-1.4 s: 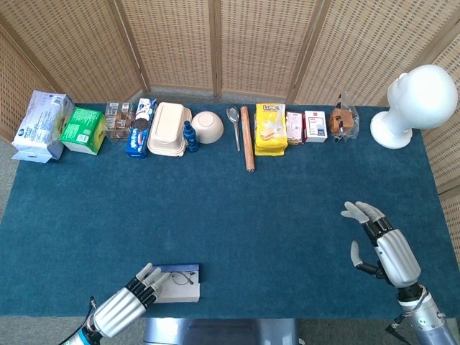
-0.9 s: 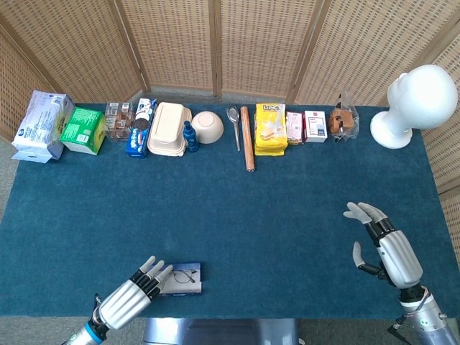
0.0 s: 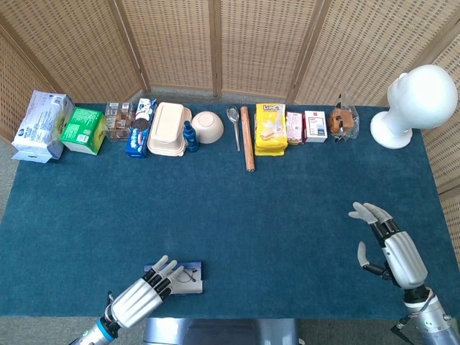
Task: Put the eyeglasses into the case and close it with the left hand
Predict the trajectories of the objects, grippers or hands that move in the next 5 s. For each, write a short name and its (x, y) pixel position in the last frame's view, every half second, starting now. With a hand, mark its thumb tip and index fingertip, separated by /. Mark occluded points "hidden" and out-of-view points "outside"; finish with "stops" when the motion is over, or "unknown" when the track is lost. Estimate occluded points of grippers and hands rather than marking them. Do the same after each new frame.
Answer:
blue glasses case: (174, 278) (174, 279) (171, 279) (166, 277) (161, 268) (157, 260) (155, 255) (153, 251) (152, 247) stops
thin-framed eyeglasses: (176, 275) (177, 274) (174, 273) (166, 273) (161, 267) (158, 260) hidden hidden hidden hidden hidden
left robot hand: (166, 290)/(183, 268) (164, 289)/(178, 269) (154, 287)/(169, 265) (144, 286)/(155, 260) (141, 280)/(148, 247) (140, 270)/(144, 238) (139, 261)/(140, 229) (140, 252)/(138, 221) (141, 245)/(139, 213) (139, 241)/(137, 209) (137, 236)/(133, 202)
right robot hand: (362, 242)/(349, 214) (363, 243)/(351, 214) (363, 242)/(350, 213) (362, 242)/(349, 213) (362, 241)/(350, 213) (365, 241)/(352, 213) (366, 240)/(354, 212) (368, 240)/(357, 212) (370, 239)/(359, 212) stops

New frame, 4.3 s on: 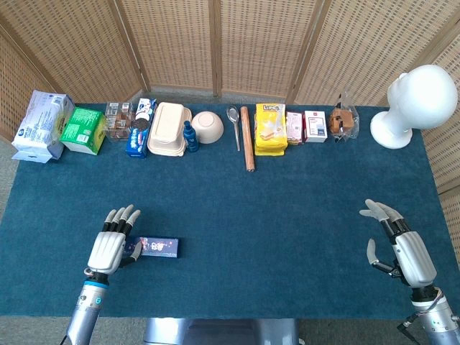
blue glasses case: (151, 247) (151, 247) (151, 247) (151, 247) (151, 247) (149, 248) (158, 229) (177, 215) (181, 211) stops
left robot hand: (140, 243)/(139, 211) (138, 238)/(135, 205) (134, 249)/(131, 212) (134, 264)/(137, 227) (146, 263)/(150, 231) (149, 259)/(151, 218) (159, 239)/(159, 197) (178, 225)/(179, 183) (172, 219)/(178, 182) (128, 223)/(128, 185) (63, 245)/(50, 206)
right robot hand: (372, 239)/(360, 212) (373, 238)/(361, 210) (374, 235)/(363, 208) (380, 233)/(370, 206) (390, 232)/(380, 205) (395, 232)/(386, 205) (402, 232)/(395, 205) (408, 234)/(400, 206) (407, 231)/(402, 202) (402, 229)/(399, 201) (390, 231)/(391, 205)

